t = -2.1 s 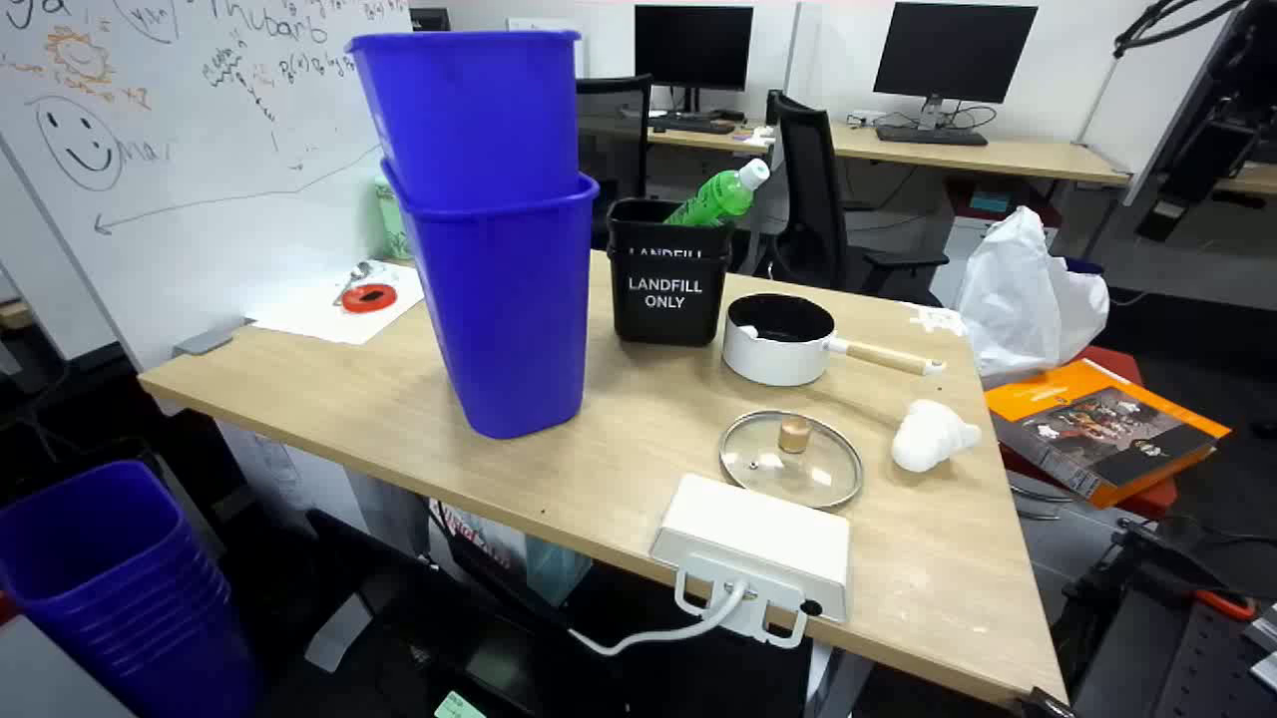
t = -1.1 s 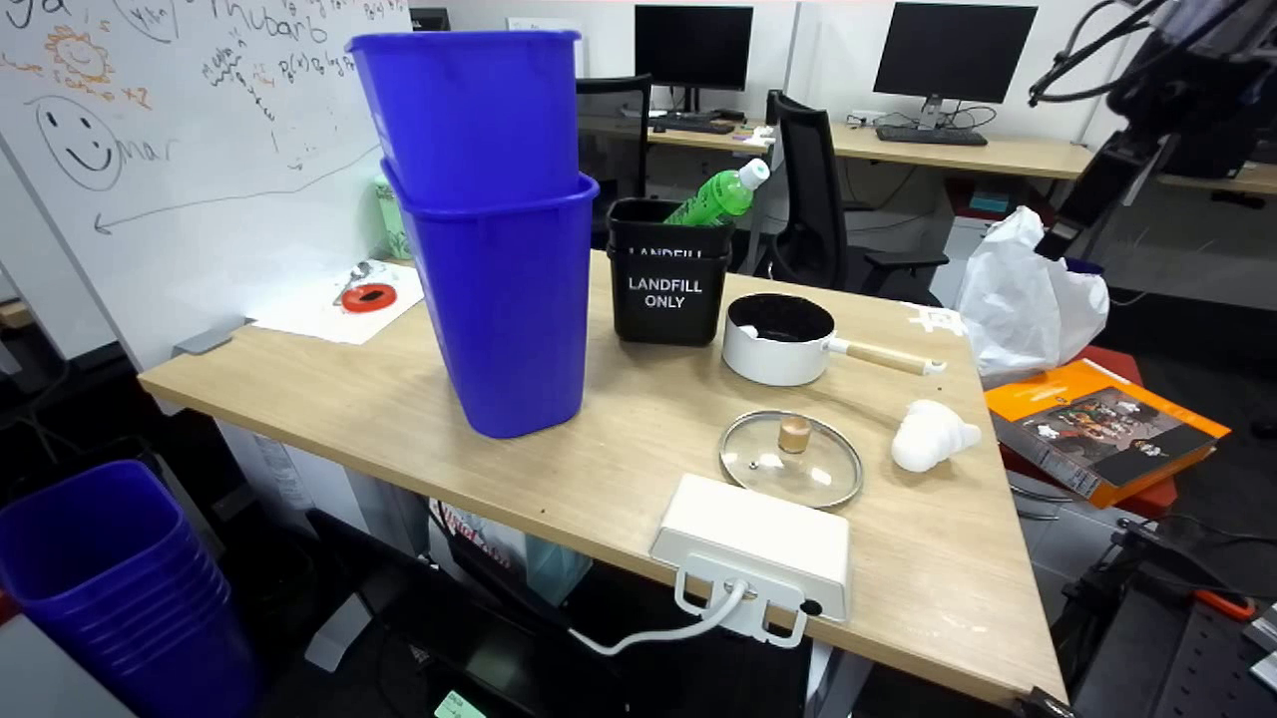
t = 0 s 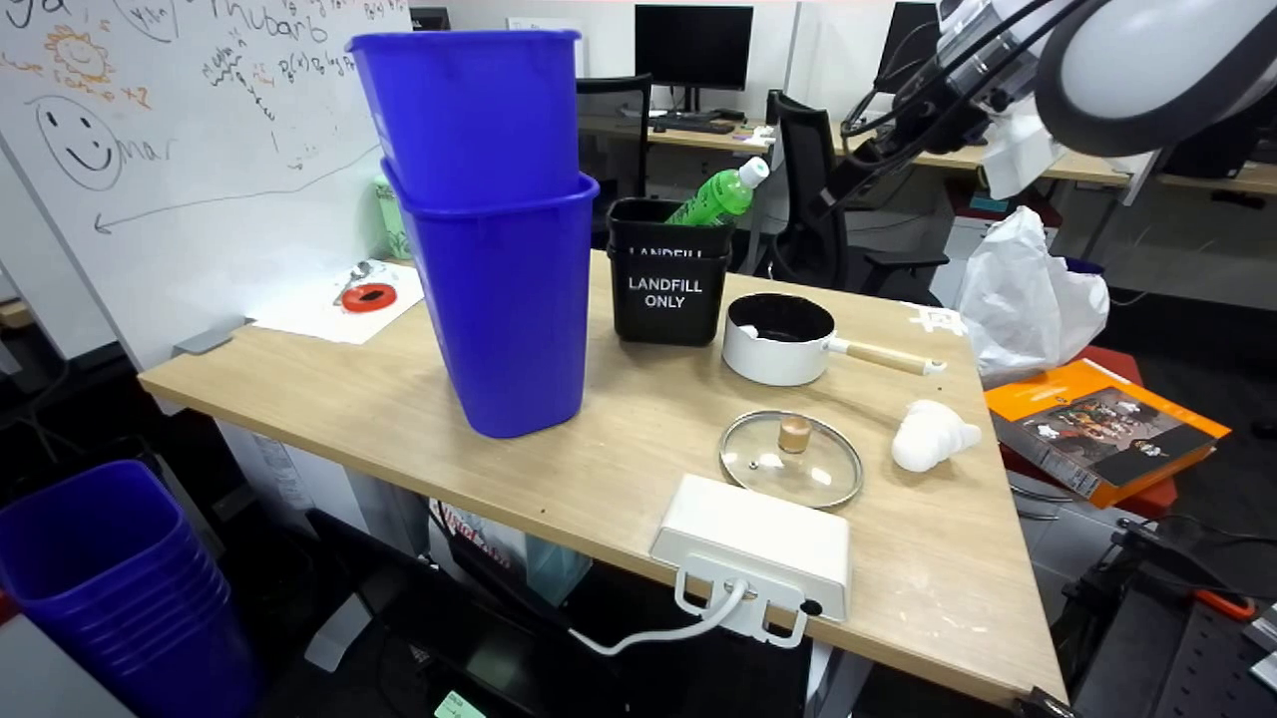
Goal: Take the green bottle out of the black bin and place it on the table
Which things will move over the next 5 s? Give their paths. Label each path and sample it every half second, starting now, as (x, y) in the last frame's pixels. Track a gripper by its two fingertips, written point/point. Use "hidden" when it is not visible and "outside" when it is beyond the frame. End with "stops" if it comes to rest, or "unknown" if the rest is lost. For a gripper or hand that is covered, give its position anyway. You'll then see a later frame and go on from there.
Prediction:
green tea bottle with white cap: (698, 211) (698, 211) (698, 211) (698, 211) (698, 211) (698, 211) (700, 208) (703, 180) (682, 136) (714, 167) (776, 220)
gripper: (855, 190)/(815, 212) (811, 164)/(768, 184) (792, 135)/(746, 150) (778, 161)/(731, 171) (775, 163)/(736, 170) (760, 166)/(743, 169) (762, 166)/(745, 168) (764, 125)/(747, 125) (742, 70)/(723, 68) (749, 24)/(730, 19) (837, 125)/(822, 125)

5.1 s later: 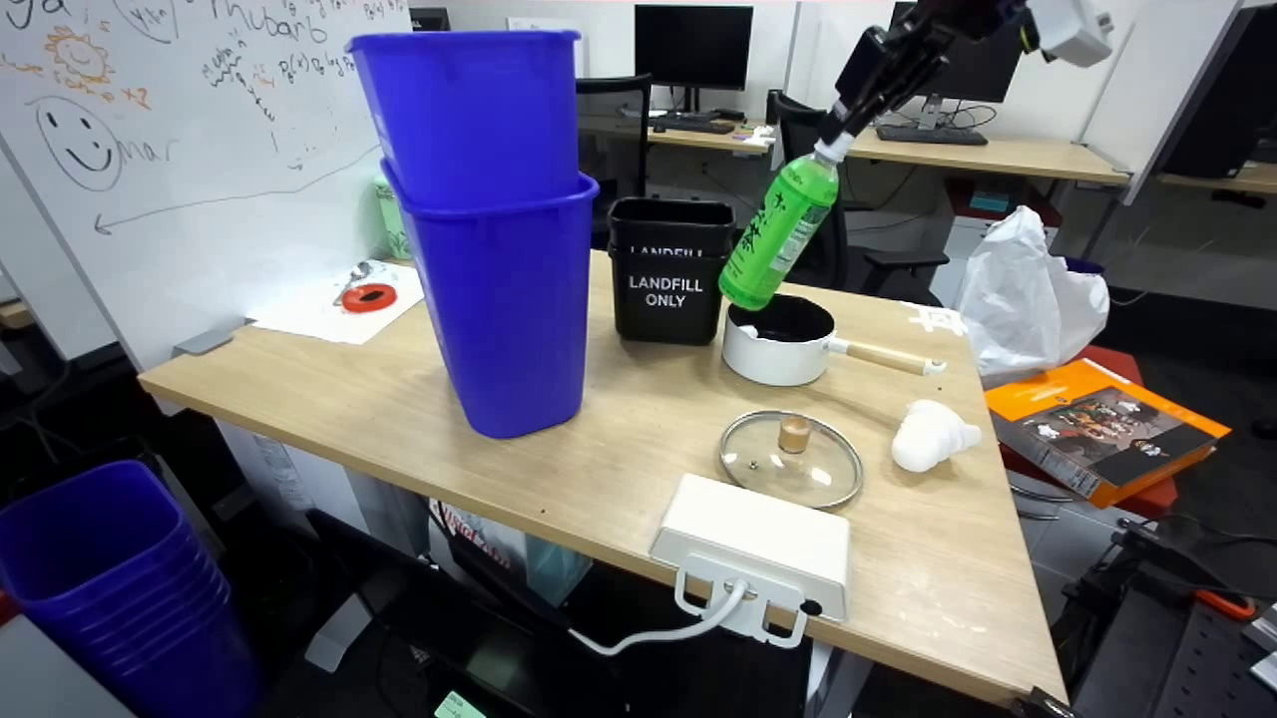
green tea bottle with white cap: (784, 227) (806, 305) (858, 297) (963, 333) (981, 370) (961, 375) (965, 393) (969, 412) (970, 413) (968, 421) (946, 447)
gripper: (840, 140)/(825, 139) (848, 215)/(836, 222) (900, 195)/(894, 202) (1007, 225)/(1006, 233) (1017, 246)/(1015, 258) (996, 260)/(996, 274) (998, 289)/(999, 304) (996, 292)/(997, 307) (996, 290)/(997, 306) (996, 300)/(994, 314) (969, 332)/(963, 347)

